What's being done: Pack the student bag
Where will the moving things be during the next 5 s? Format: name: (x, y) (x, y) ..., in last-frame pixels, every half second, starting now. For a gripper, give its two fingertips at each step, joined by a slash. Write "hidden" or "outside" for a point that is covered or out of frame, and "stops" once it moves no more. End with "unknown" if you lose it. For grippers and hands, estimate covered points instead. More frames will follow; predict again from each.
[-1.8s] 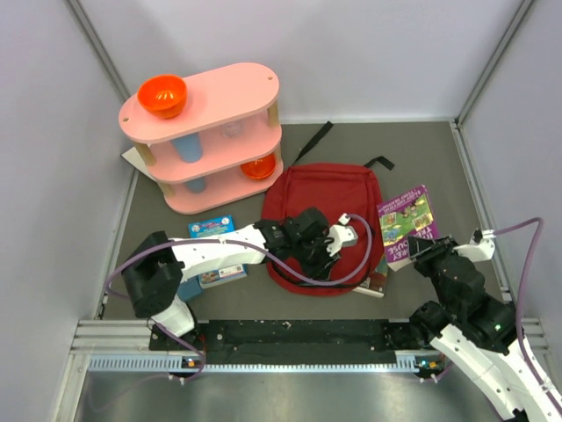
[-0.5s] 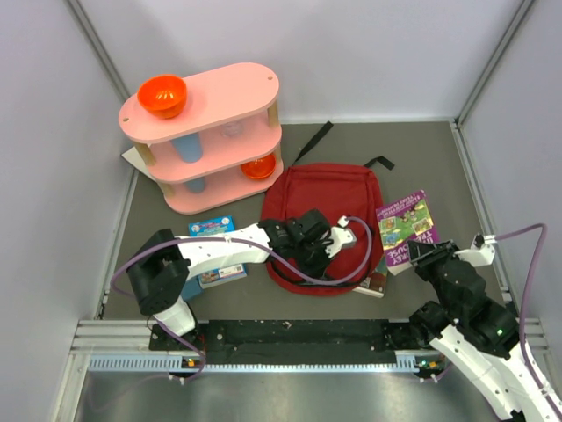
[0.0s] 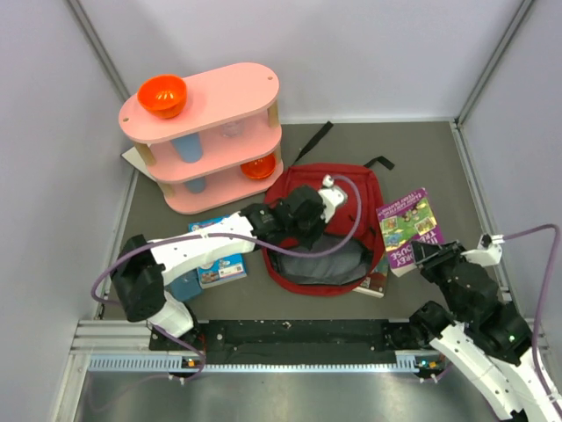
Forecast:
red backpack: (323, 228) (323, 224) (325, 224) (327, 224) (329, 224) (339, 216) (337, 210) (335, 212) (334, 214) (330, 216) (325, 218)
purple book: (411, 231) (411, 233) (367, 245) (336, 246) (333, 221) (347, 206) (346, 194) (344, 197) (340, 205) (334, 209) hidden
robot's left gripper: (318, 235)/(318, 235) (326, 174)/(326, 174) (334, 172)/(334, 172) (337, 178)/(337, 178) (337, 176)/(337, 176) (338, 189)/(338, 189) (339, 187)/(339, 187) (331, 181)/(331, 181) (340, 190)/(340, 190) (334, 186)/(334, 186) (329, 183)/(329, 183)
robot's right gripper: (413, 242)/(417, 245) (417, 246)/(419, 248) (369, 265)/(372, 267) (349, 243)/(351, 246) (341, 225)/(342, 229) (353, 216)/(354, 219) (369, 195)/(372, 199) (347, 181)/(349, 183) (345, 220)/(347, 223) (332, 206)/(334, 209) (317, 195)/(319, 198)

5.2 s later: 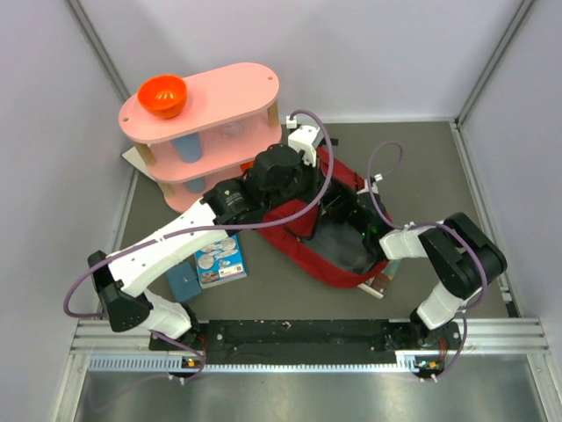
red backpack: (323, 219) (321, 220) (320, 221) (318, 221) (319, 222) (320, 223) (309, 231) (307, 232) stops
robot's left gripper: (327, 181)/(327, 181) (320, 184)/(320, 184) (318, 185)/(318, 185) (309, 188)/(309, 188) (286, 212)/(309, 222) (271, 207)/(298, 218) (269, 209)/(297, 219) (279, 214)/(306, 225) (357, 217)/(378, 236) (381, 249)/(400, 259) (367, 250)/(391, 256)
robot's right gripper: (315, 198)/(317, 202) (312, 204)/(323, 216) (317, 209)/(318, 210) (337, 208)/(348, 217) (381, 225)/(400, 241) (371, 236)/(382, 244) (341, 261)/(341, 261) (365, 232)/(386, 245) (400, 244)/(416, 268) (417, 252)/(430, 281) (418, 250)/(432, 279)

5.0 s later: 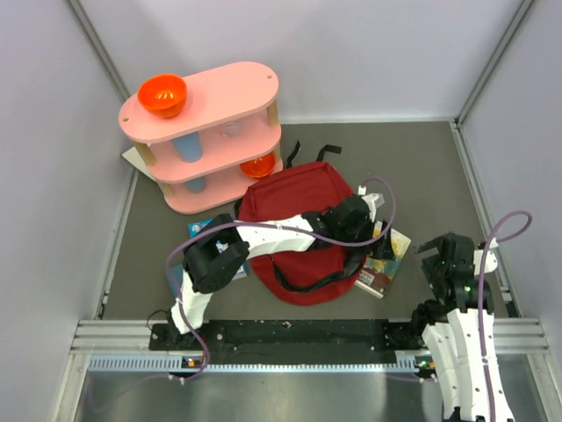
yellow illustrated book: (378, 258) (378, 258) (378, 258) (378, 258) (378, 258) (378, 258) (378, 258) (378, 258) (378, 259) (380, 259) (384, 225)
robot's left gripper: (370, 251)/(393, 257) (341, 238)/(367, 244) (332, 238)/(357, 245) (360, 213)/(384, 221) (369, 224)/(389, 228) (384, 211)/(404, 214) (364, 224)/(387, 227) (361, 229)/(382, 233) (367, 233)/(381, 235) (378, 235)/(379, 235) (383, 199)/(385, 199)
robot's right gripper: (419, 250)/(432, 279) (401, 257)/(416, 284) (393, 252)/(408, 277) (396, 250)/(411, 276) (397, 248)/(412, 273) (401, 245)/(414, 271) (399, 247)/(412, 272) (388, 250)/(400, 273) (388, 252)/(396, 267) (393, 246)/(406, 268) (416, 217)/(434, 239)

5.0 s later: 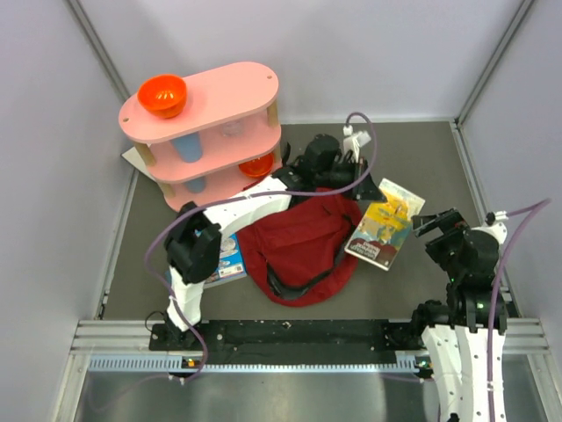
yellow illustrated book: (385, 224) (375, 216) (369, 214) (359, 214) (333, 224) (332, 248) (328, 248) (327, 248) (325, 247) stops
robot's left gripper: (383, 198)/(385, 198) (376, 193)/(377, 193) (375, 193)/(376, 194) (366, 191)/(367, 191) (330, 200)/(332, 200) (326, 222)/(333, 223) (313, 231)/(326, 232) (306, 231)/(324, 233) (309, 234)/(325, 236) (310, 235)/(324, 237) (302, 231)/(322, 234)
robot's right gripper: (415, 217)/(433, 239) (377, 215)/(391, 224) (368, 218)/(372, 220) (361, 221)/(362, 222) (339, 233)/(340, 235) (342, 250)/(347, 256) (336, 242)/(343, 251) (334, 241)/(340, 247) (329, 238)/(336, 243) (326, 240)/(333, 245) (328, 241)/(330, 242)

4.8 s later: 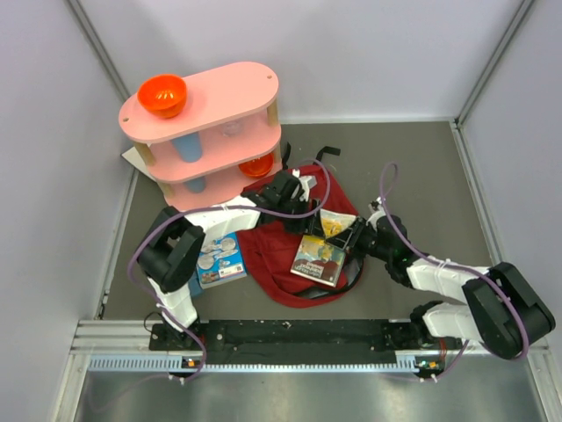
yellow illustrated book: (323, 247) (325, 236) (321, 235) (317, 237) (302, 223) (291, 210) (293, 203) (295, 203) (296, 203) (336, 213) (392, 218)
robot's left gripper: (308, 235)/(324, 237) (290, 210)/(313, 213) (312, 203)/(324, 213) (318, 212)/(319, 215) (299, 200)/(303, 202) (273, 189)/(277, 188) (277, 181)/(279, 179) (281, 183)/(283, 181) (280, 184)/(282, 182) (268, 188)/(286, 185) (272, 221)/(299, 232)
robot's right gripper: (327, 242)/(330, 243) (329, 233)/(332, 234) (321, 227)/(322, 227) (316, 233)/(316, 232) (325, 224)/(333, 223) (330, 227)/(333, 233) (317, 226)/(318, 233) (305, 218)/(305, 223) (302, 216)/(302, 217) (330, 220)/(332, 222) (385, 232)/(388, 234)

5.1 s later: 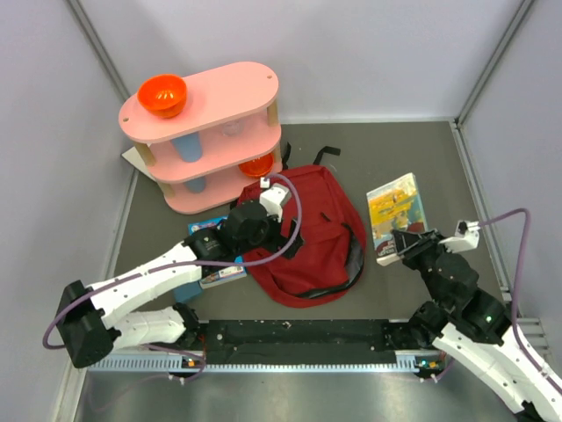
yellow illustrated book: (398, 219) (397, 215) (399, 211) (394, 221) (395, 223) (396, 223) (398, 223) (391, 231) (379, 245) (349, 262) (320, 259)
robot's left gripper: (275, 226)/(301, 240) (254, 199)/(286, 214) (276, 212)/(303, 231) (304, 248)/(321, 276) (318, 266)/(330, 294) (313, 272)/(321, 289) (314, 271)/(314, 271) (297, 195)/(297, 195) (303, 192)/(303, 192) (307, 194)/(307, 194) (310, 198)/(310, 198)
robot's right gripper: (395, 231)/(398, 233) (393, 229)/(397, 230) (395, 223)/(399, 225) (393, 231)/(396, 234) (392, 234)/(396, 236) (393, 233)/(397, 236) (394, 233)/(398, 236) (392, 238)/(396, 241) (380, 254)/(382, 257) (355, 271)/(356, 273) (327, 263)/(329, 266)

